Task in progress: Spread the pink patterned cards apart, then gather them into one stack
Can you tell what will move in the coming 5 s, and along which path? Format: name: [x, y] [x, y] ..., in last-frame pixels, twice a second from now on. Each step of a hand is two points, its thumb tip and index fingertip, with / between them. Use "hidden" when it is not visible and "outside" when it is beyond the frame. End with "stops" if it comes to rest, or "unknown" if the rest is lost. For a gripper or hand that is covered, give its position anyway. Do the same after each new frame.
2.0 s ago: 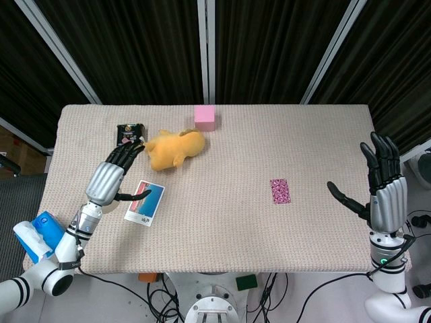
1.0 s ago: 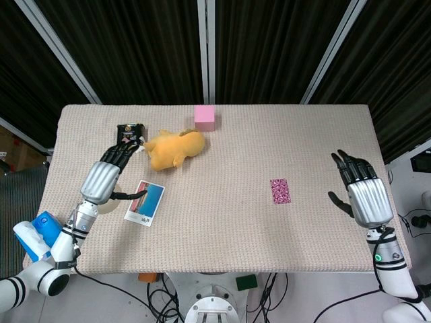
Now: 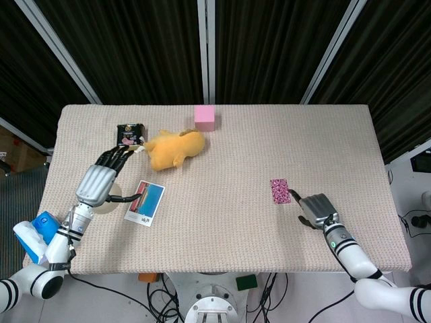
pink patterned card: [280, 191] [281, 191] [283, 191] [298, 191] [315, 194] stops
pink patterned card: [280, 191] [280, 191] [281, 191] [282, 191] [282, 191] [282, 191] [282, 191] [282, 194] [283, 205] [287, 215] [289, 223]
right robot hand: [299, 217]/[290, 190] [291, 215]/[284, 190] [290, 217]/[282, 192] [302, 218]/[296, 192] [318, 222]/[312, 196] [304, 216]/[298, 190] [292, 213]/[286, 188] [288, 216]/[281, 191] [290, 227]/[281, 201] [295, 239]/[286, 212] [298, 246]/[288, 219]

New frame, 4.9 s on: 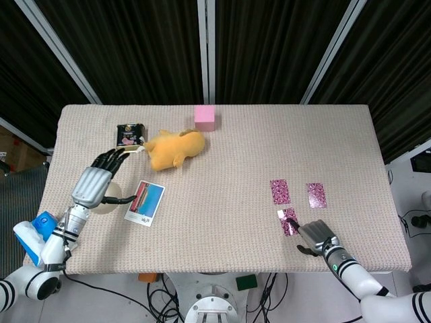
pink patterned card: [280, 191] [280, 191] [280, 191] [280, 191] [280, 191] [280, 191] [280, 191] [280, 191] [281, 192] [284, 192] [288, 196]
right robot hand: [298, 246]/[288, 219] [299, 239]/[291, 210] [298, 202]/[296, 163] [288, 199]/[283, 159] [284, 205]/[279, 168] [283, 205]/[279, 171] [282, 205]/[279, 174] [282, 205]/[280, 176] [282, 206]/[280, 177] [285, 206]/[284, 176] [290, 211]/[288, 180]

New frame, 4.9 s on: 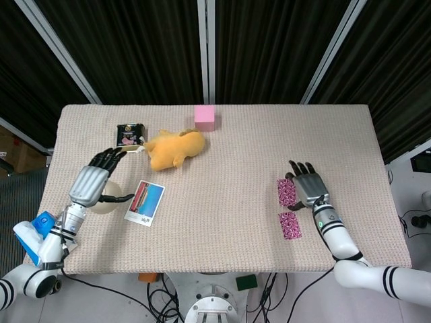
pink patterned card: hidden [317, 195] [317, 195] [317, 195] [317, 195] [317, 195] [317, 195] [317, 195] [317, 195] [319, 197] [312, 203]
pink patterned card: [287, 192] [293, 212] [294, 224] [290, 224] stops
right robot hand: [288, 207]/[287, 176] [296, 228]/[292, 196] [298, 240]/[292, 207] [295, 239]/[287, 204] [310, 222]/[306, 186] [320, 211]/[319, 175] [320, 209]/[319, 175] [317, 209]/[316, 177] [317, 209]/[316, 180] [318, 211]/[319, 182] [311, 217]/[310, 187]

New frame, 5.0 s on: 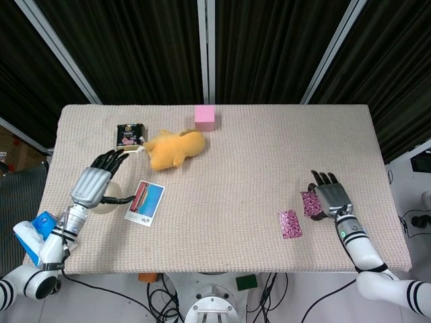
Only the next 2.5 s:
pink patterned card: [312, 203] [301, 213] [292, 221] stops
left robot hand: [135, 197]/[129, 155] [133, 197]/[126, 155] [131, 197]/[123, 155] [131, 198]/[123, 155] [123, 199]/[112, 156] [114, 202]/[100, 158]
right robot hand: [311, 217]/[310, 187] [303, 228]/[298, 197] [296, 236]/[288, 204] [299, 234]/[290, 196] [329, 224]/[332, 181] [368, 214]/[387, 169]

